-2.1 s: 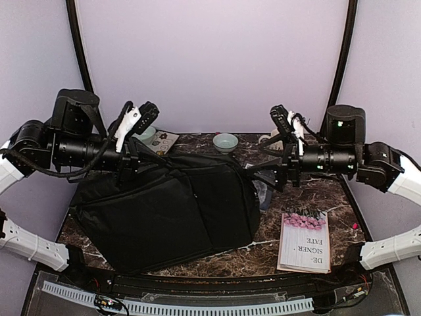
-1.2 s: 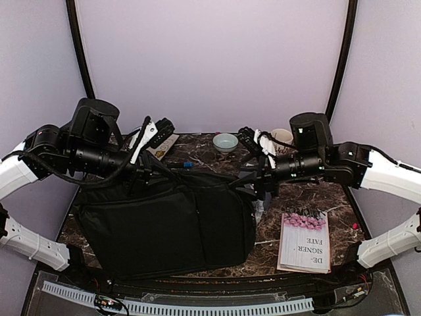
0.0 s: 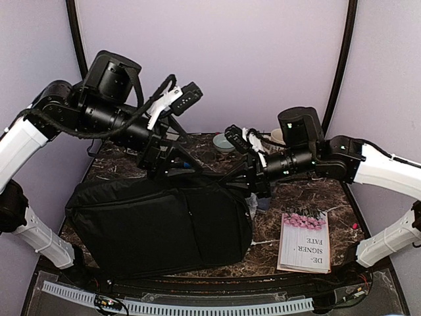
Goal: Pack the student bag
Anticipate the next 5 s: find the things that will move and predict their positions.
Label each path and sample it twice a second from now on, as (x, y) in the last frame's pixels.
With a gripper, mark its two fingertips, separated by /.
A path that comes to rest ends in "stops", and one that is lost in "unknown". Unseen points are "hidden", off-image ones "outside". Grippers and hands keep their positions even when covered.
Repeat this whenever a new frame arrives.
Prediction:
black backpack: (158, 223) (158, 223) (153, 223) (149, 220) (149, 220) (149, 220) (150, 220) (150, 220) stops
robot's left gripper: (193, 145)/(201, 172) (201, 174)/(207, 194) (202, 180)/(202, 182) (191, 174)/(192, 175) (192, 174)/(193, 175) (193, 174)/(194, 176) (195, 174)/(195, 176) stops
robot's right gripper: (220, 183)/(220, 182) (218, 182)/(218, 181) (229, 170)/(240, 148) (259, 202)/(265, 191) (242, 215)/(246, 207) (237, 214)/(239, 209) (238, 211)/(243, 204) (239, 210)/(242, 204) (242, 204)/(245, 200) (243, 206)/(243, 205) (248, 210)/(248, 210)

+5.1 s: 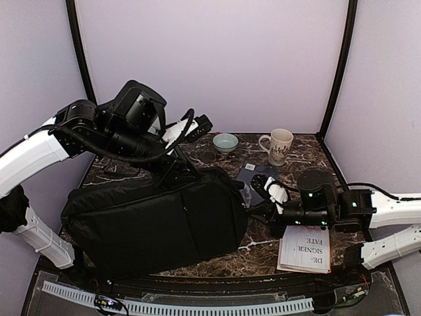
black backpack: (154, 220) (149, 220) (138, 200) (147, 202) (163, 183) (156, 187) (163, 181) (168, 176) (168, 177) (168, 180) (168, 182)
robot's left gripper: (197, 174)/(198, 176) (188, 174)/(189, 176) (163, 147)/(165, 149) (167, 148)/(168, 149) (186, 131)/(187, 134) (191, 143)/(192, 146) (201, 138)/(201, 141) (202, 138)/(202, 141) (200, 139)/(200, 142) stops
robot's right gripper: (248, 212)/(248, 212) (245, 222)/(245, 222) (248, 247)/(249, 247) (246, 223)/(249, 218) (250, 214)/(258, 201) (260, 218)/(264, 202) (249, 215)/(254, 196) (249, 197)/(256, 177) (249, 186)/(254, 170) (250, 179)/(254, 171) (253, 170)/(253, 170)

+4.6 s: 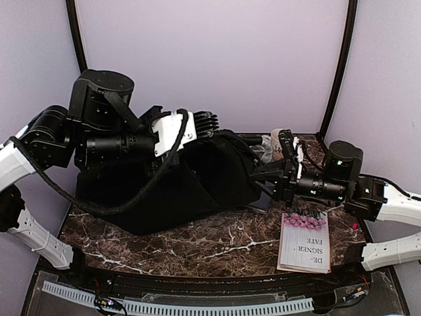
black backpack: (168, 180) (168, 184) (167, 191) (165, 183) (162, 166) (172, 175) (166, 190) (156, 203) (162, 208) (164, 210) (164, 214)
robot's left gripper: (201, 140)/(201, 143) (199, 143)/(199, 146) (182, 138)/(182, 141) (158, 120)/(158, 123) (153, 100)/(154, 102) (134, 103)/(135, 105) (134, 135)/(135, 137) (137, 151)/(138, 154) (148, 155)/(148, 157) (159, 161)/(160, 164) (179, 169)/(180, 172)
robot's right gripper: (250, 178)/(254, 171) (254, 170)/(254, 170) (265, 188)/(265, 188) (264, 206)/(264, 206) (249, 209)/(249, 209) (255, 184)/(255, 184) (259, 202)/(270, 185) (267, 183)/(271, 160) (238, 179)/(241, 153) (233, 184)/(237, 152) (229, 196)/(228, 187)

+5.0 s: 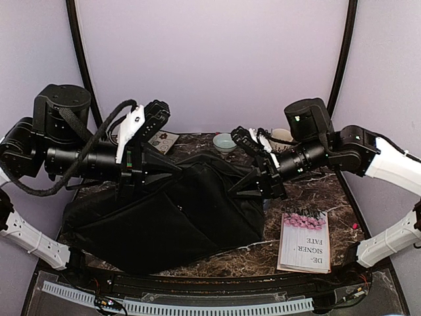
black backpack: (164, 214) (164, 209) (176, 151) (133, 129) (120, 140) (151, 199) (141, 214) (149, 204) (144, 208) (148, 211) (149, 211)
robot's left gripper: (180, 169)/(180, 171) (172, 131)/(183, 162) (134, 73)/(159, 92) (114, 58)/(136, 67) (90, 56)/(106, 58) (108, 74)/(131, 77) (117, 93)/(143, 94) (137, 128)/(165, 133) (138, 153)/(167, 159) (158, 175)/(188, 183) (207, 189)/(234, 196)
robot's right gripper: (229, 194)/(228, 188) (228, 189)/(228, 185) (204, 145)/(206, 144) (131, 118)/(133, 118) (139, 122)/(141, 123) (199, 199)/(202, 202) (190, 201)/(192, 203) (203, 192)/(206, 195) (192, 195)/(204, 205) (231, 173)/(257, 183) (290, 179)/(312, 190)

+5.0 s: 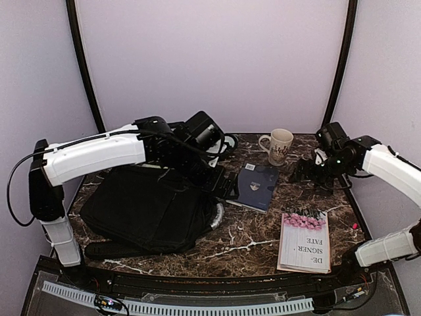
black backpack: (149, 211) (149, 211) (150, 212) (148, 213) (141, 216) (139, 217) stops
dark blue notebook: (253, 187) (253, 187) (253, 187) (247, 187) (241, 195) (239, 200) (230, 209) (212, 231) stops
robot's left gripper: (209, 190)/(236, 196) (216, 185)/(237, 182) (225, 189)/(243, 184) (226, 192)/(243, 185) (220, 204)/(235, 192) (219, 205)/(235, 193) (220, 205)/(239, 193) (202, 196)/(220, 184) (170, 213)/(193, 204) (178, 228)/(201, 217) (185, 238)/(207, 225)
robot's right gripper: (289, 180)/(311, 192) (276, 179)/(291, 194) (273, 183)/(284, 193) (263, 182)/(268, 187) (255, 190)/(258, 193) (257, 197)/(258, 199) (242, 206)/(243, 206) (217, 220)/(217, 220) (220, 219)/(228, 223) (232, 219)/(245, 223) (233, 225)/(241, 227)

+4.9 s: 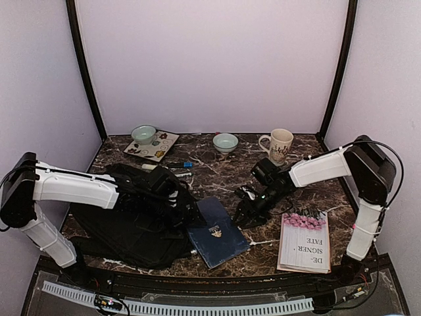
dark blue notebook: (212, 231) (214, 230) (220, 226) (221, 213) (208, 173) (202, 145) (182, 127) (164, 117) (165, 126) (174, 128) (181, 124)
robot's left gripper: (183, 237)/(206, 225) (192, 238)/(212, 225) (202, 228)/(209, 224) (210, 215)/(214, 212) (195, 174)/(199, 170) (189, 149)/(192, 144) (164, 128)/(164, 122) (153, 124)/(152, 117) (151, 132)/(151, 125) (164, 135)/(164, 128) (170, 131)/(170, 125)
robot's right gripper: (233, 225)/(242, 228) (232, 225)/(238, 228) (233, 225)/(239, 227) (232, 210)/(244, 216) (247, 142)/(259, 160) (246, 132)/(254, 156) (229, 137)/(235, 165) (200, 129)/(206, 155) (208, 124)/(210, 150) (200, 122)/(202, 145) (213, 120)/(213, 133)

